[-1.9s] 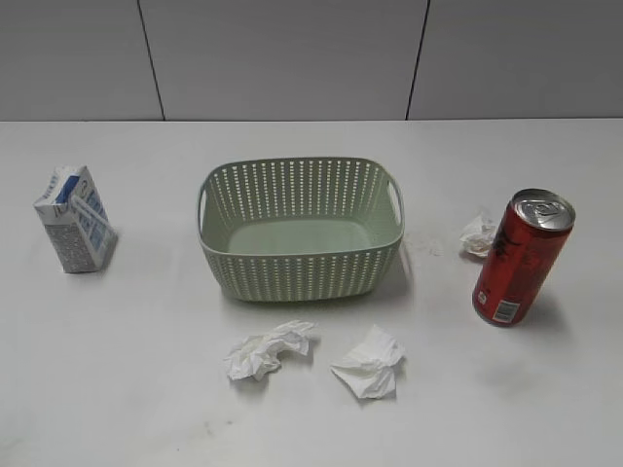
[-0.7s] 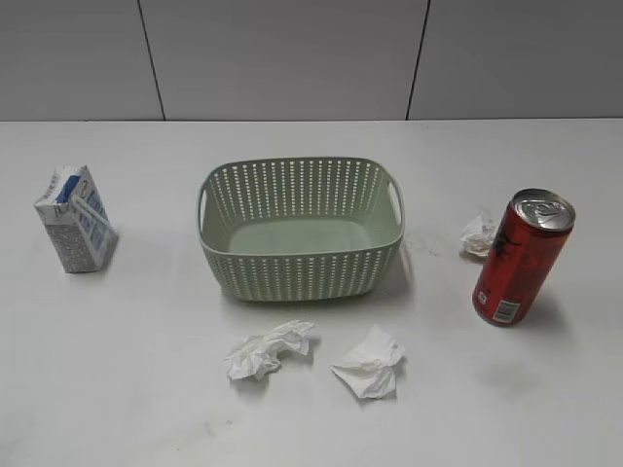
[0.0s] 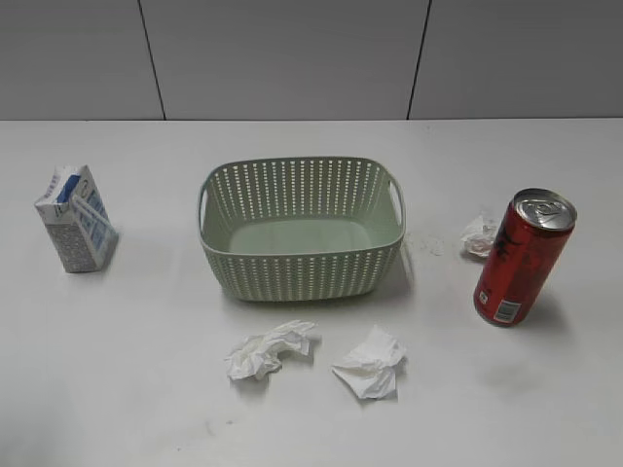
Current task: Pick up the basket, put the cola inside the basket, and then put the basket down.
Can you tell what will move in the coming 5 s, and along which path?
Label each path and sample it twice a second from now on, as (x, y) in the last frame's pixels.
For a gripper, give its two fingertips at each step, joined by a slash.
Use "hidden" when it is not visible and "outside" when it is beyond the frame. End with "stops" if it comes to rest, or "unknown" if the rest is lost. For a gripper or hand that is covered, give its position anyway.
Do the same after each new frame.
green perforated basket: (301, 229) (301, 229) (301, 229) (301, 229) (301, 229) (301, 229) (301, 229) (307, 220) (287, 219) (264, 220) (269, 221)
robot's left gripper: outside (10, 132)/(71, 137) (143, 166)/(195, 167) (181, 211)/(230, 211) (196, 224)/(215, 224) (212, 226)/(221, 226) (212, 240)/(221, 239) (218, 236)/(219, 236) (188, 220)/(189, 219) (158, 229)/(158, 229) (167, 228)/(168, 228)
robot's right gripper: outside outside outside outside outside outside outside outside outside outside (602, 168)/outside

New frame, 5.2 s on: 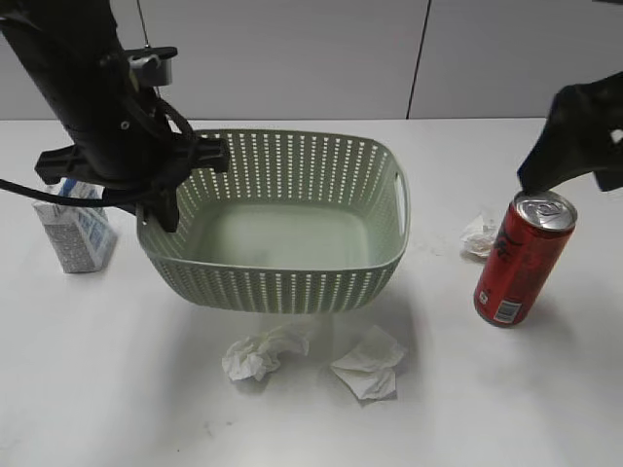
green perforated basket: (274, 221) (277, 219) (278, 221) (294, 223) (311, 213) (307, 208) (300, 210) (298, 216) (296, 221) (295, 221) (301, 209)
red cola can: (524, 257) (524, 257) (524, 257) (555, 241) (509, 64) (405, 120) (369, 171) (359, 179) (349, 187) (346, 187) (349, 174)
robot's left gripper: (172, 226)/(172, 226) (176, 225)/(176, 225) (177, 227)/(177, 227) (195, 236)/(195, 236) (216, 221)/(216, 221) (216, 217)/(216, 217) (207, 216)/(207, 216) (208, 219)/(208, 219) (200, 223)/(200, 223) (206, 223)/(206, 223) (203, 208)/(204, 208)
robot's right gripper: (536, 181)/(603, 180) (506, 218)/(569, 208) (495, 240)/(549, 230) (521, 232)/(572, 219) (479, 32)/(537, 13) (358, 114)/(406, 92) (322, 148)/(366, 129) (319, 150)/(363, 130) (314, 151)/(363, 128) (356, 19)/(413, 7) (593, 55)/outside

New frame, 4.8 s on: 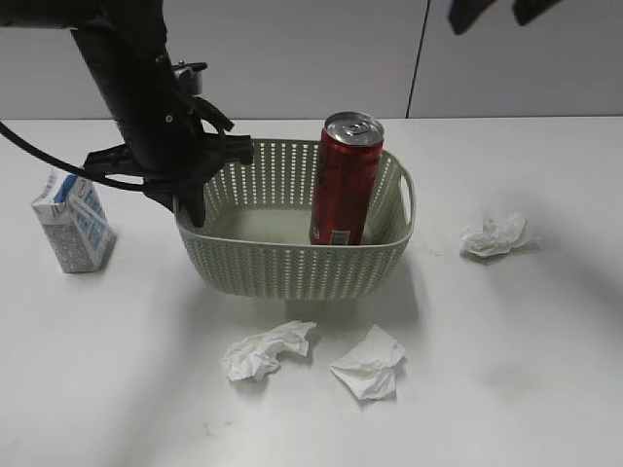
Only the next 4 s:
green perforated basket: (295, 218) (308, 200) (314, 202) (318, 205) stops
red cola can: (347, 183) (353, 165) (357, 175) stops
robot's left gripper: (201, 220)/(201, 220) (222, 207)/(223, 207) (235, 204)/(236, 204) (219, 203)/(272, 196) (134, 145)/(197, 139) (6, 40)/(74, 36) outside outside outside
robot's right gripper: (472, 23)/(529, 18) outside outside stops

